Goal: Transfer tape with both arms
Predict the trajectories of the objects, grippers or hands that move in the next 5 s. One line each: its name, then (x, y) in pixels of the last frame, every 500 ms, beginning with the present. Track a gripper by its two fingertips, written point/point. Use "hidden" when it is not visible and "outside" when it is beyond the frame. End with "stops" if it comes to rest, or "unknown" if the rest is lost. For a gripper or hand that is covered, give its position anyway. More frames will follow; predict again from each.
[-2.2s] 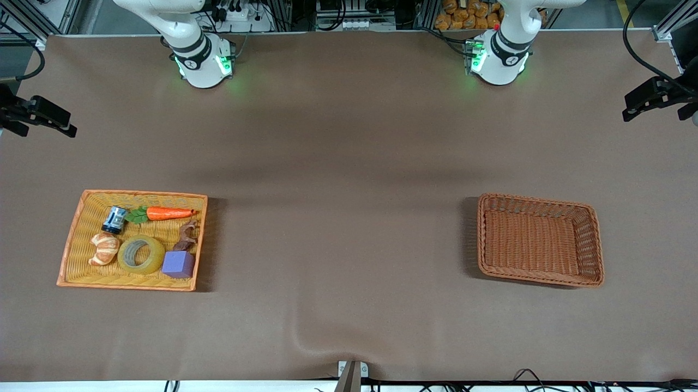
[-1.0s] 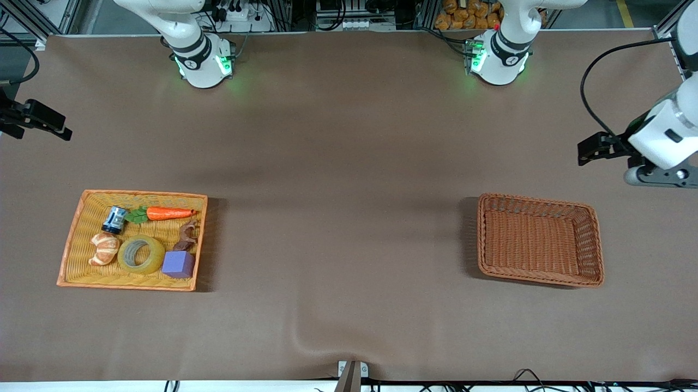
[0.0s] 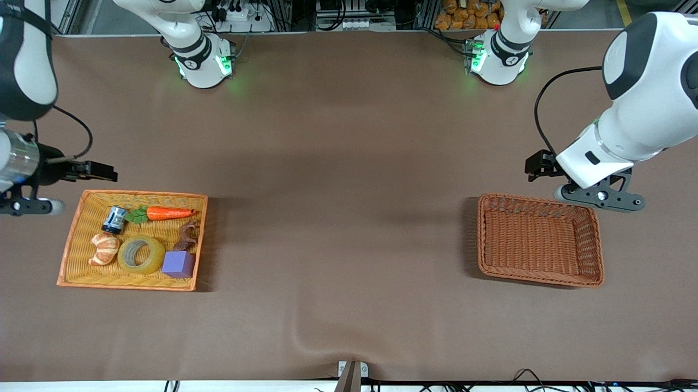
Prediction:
yellow tape roll: (141, 255) (141, 255) (141, 255) (141, 255) (141, 255) (141, 255) (142, 255) (144, 256) (145, 257) (146, 258) (158, 256)
robot's left gripper: (531, 179)/(575, 186) (527, 180)/(570, 187) (523, 184)/(566, 192) (519, 184)/(562, 192) (497, 185)/(537, 191) (482, 193)/(521, 199) (458, 199)/(496, 203) (447, 199)/(484, 204) (427, 194)/(463, 195) (429, 196)/(466, 197) (441, 201)/(478, 201)
robot's right gripper: (77, 177)/(115, 177) (97, 190)/(131, 190) (91, 212)/(125, 213) (89, 238)/(119, 241) (104, 255)/(133, 256) (114, 257)/(142, 258) (118, 257)/(141, 258) (128, 257)/(135, 258) (125, 259)/(132, 259) (121, 257)/(127, 257) (129, 251)/(136, 251)

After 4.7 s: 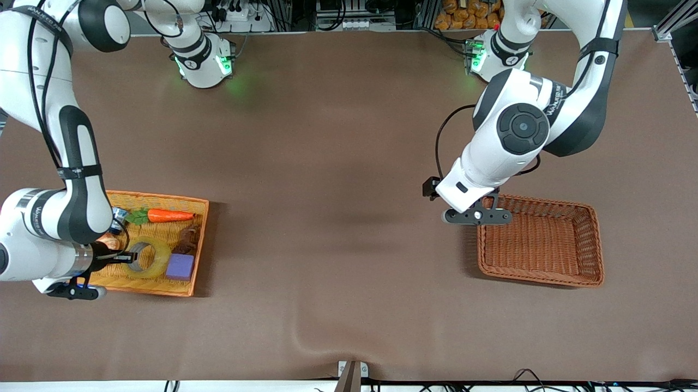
yellow tape roll: (146, 258) (164, 255) (181, 252) (198, 250) (274, 243) (327, 221) (333, 219) stops
robot's left gripper: (432, 197)/(469, 198) (445, 202)/(483, 201) (444, 201)/(481, 200) (448, 204)/(485, 203) (452, 207)/(489, 205) (454, 207)/(491, 205) (452, 206)/(489, 205) (400, 206)/(434, 205) (358, 213)/(389, 211) (330, 222)/(359, 220) (327, 216)/(353, 215)
robot's right gripper: (127, 256)/(134, 256) (128, 246)/(135, 247) (122, 241)/(129, 242) (176, 244)/(183, 246) (258, 237)/(265, 240) (319, 208)/(325, 211) (306, 214)/(325, 222) (221, 237)/(252, 246) (155, 247)/(188, 250) (115, 214)/(148, 214) (49, 174)/(88, 175)

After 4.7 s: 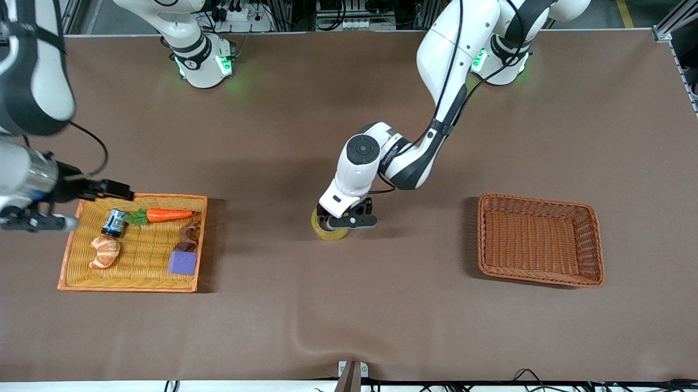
yellow tape roll: (330, 221) (333, 226) (336, 231) (368, 241) (420, 220) (513, 209) (549, 213) (547, 221) (538, 236) stops
robot's left gripper: (326, 218)/(355, 217) (329, 216)/(349, 215) (347, 231)/(354, 230) (378, 243)/(386, 242) (439, 221)/(448, 221) (544, 207)/(553, 208) (565, 217)/(573, 217) (560, 225)/(568, 226) (550, 241)/(557, 242) (547, 245)/(578, 251) (570, 211)/(612, 216)
robot's right gripper: (96, 197)/(131, 197) (30, 166)/(73, 167) (17, 158)/(61, 160) (3, 156)/(46, 160) outside/(44, 149) (4, 146)/(49, 149) (23, 149)/(67, 153) stops

